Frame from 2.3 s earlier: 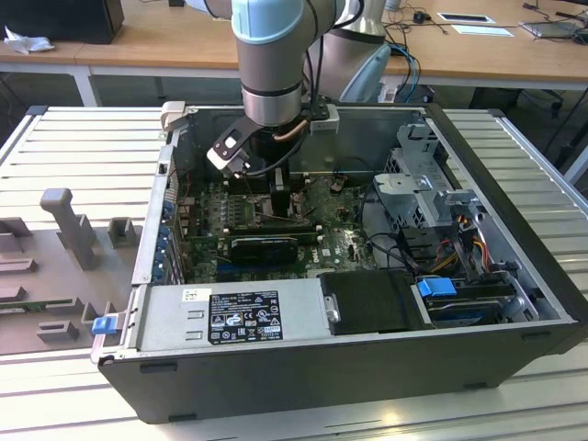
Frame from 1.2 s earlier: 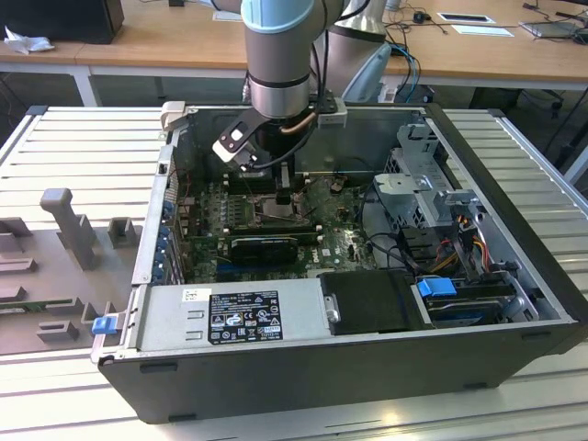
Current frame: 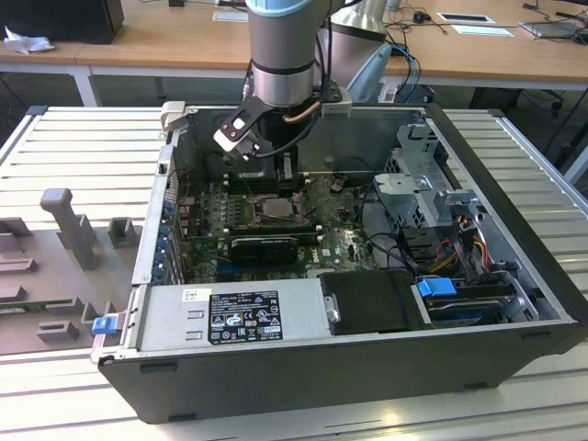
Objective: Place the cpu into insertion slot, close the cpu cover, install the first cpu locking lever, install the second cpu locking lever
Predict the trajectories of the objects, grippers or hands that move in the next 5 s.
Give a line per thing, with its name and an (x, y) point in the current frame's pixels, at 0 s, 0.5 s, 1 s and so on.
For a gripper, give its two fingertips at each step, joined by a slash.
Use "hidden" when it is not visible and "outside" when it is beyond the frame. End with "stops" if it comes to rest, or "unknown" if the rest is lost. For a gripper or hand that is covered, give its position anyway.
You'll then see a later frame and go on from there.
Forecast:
gripper: (286, 196)/(286, 196) (286, 189)/(286, 189) (287, 185)/(287, 185) (287, 181)/(287, 180) (290, 180)/(290, 180) (291, 177)/(291, 176) (296, 176)/(296, 175) (301, 177)/(301, 177) (306, 180)/(306, 179) (320, 183)/(320, 182) (325, 183)/(325, 183)

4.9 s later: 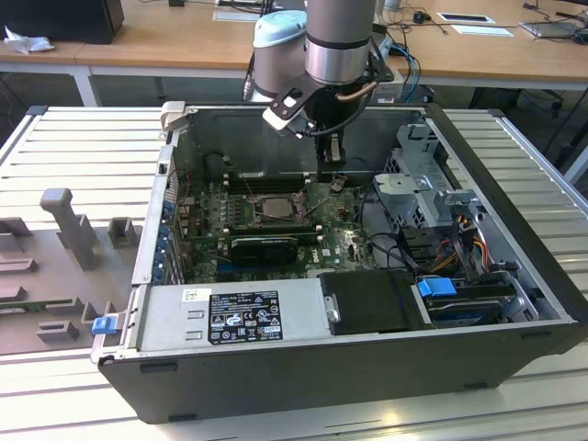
gripper: (324, 183)/(324, 182) (328, 183)/(328, 183) (335, 183)/(335, 183) (340, 188)/(340, 188) (339, 191)/(339, 190) (336, 191)/(336, 190) (335, 191)/(335, 191) (333, 191)/(333, 191) (333, 191)/(333, 191) (331, 191)/(331, 191) (326, 191)/(326, 191)

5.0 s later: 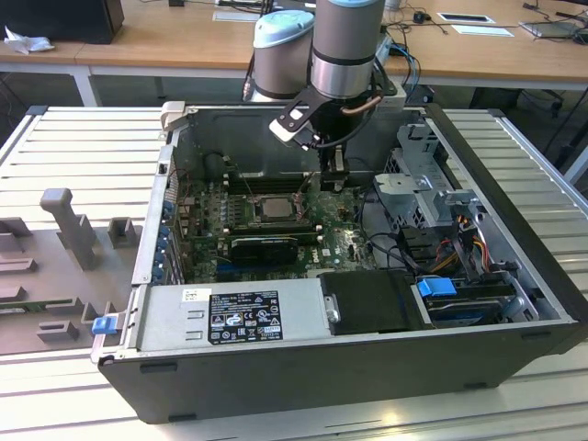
first metal CPU locking lever: (306, 191) (305, 191) (303, 190) (302, 190) (300, 190) (298, 189) (296, 189) (292, 190) (288, 193) (284, 195) (282, 197)
gripper: (326, 191)/(326, 191) (324, 191)/(324, 191) (322, 191)/(322, 191) (319, 191)/(319, 191) (314, 191)/(314, 191) (312, 191)/(312, 191) (307, 193)/(307, 193) (301, 197)/(301, 197) (287, 199)/(287, 199) (280, 199)/(280, 199) (277, 199)/(277, 199)

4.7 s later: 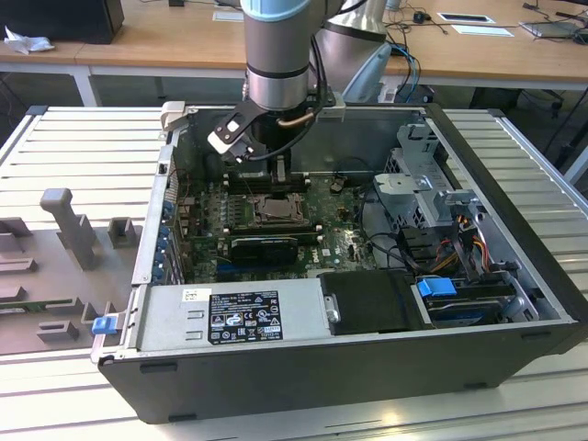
gripper: (278, 199)/(278, 199) (276, 199)/(276, 199) (276, 199)/(276, 199) (276, 197)/(276, 197) (276, 188)/(276, 187) (277, 179)/(277, 179) (277, 173)/(277, 172) stops

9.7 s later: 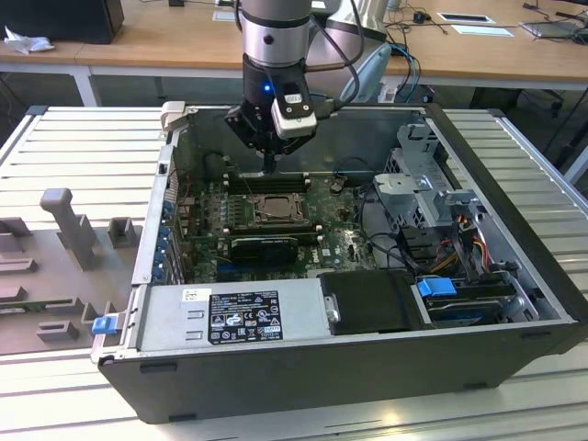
gripper: (270, 172)/(270, 172) (270, 172)/(269, 172) (269, 172)/(269, 172) (269, 172)/(269, 172) (267, 172)/(267, 172) (264, 172)/(264, 172) (260, 172)/(260, 172) (250, 176)/(249, 176) (239, 180)/(239, 180) (232, 181)/(232, 181) (232, 175)/(231, 175)

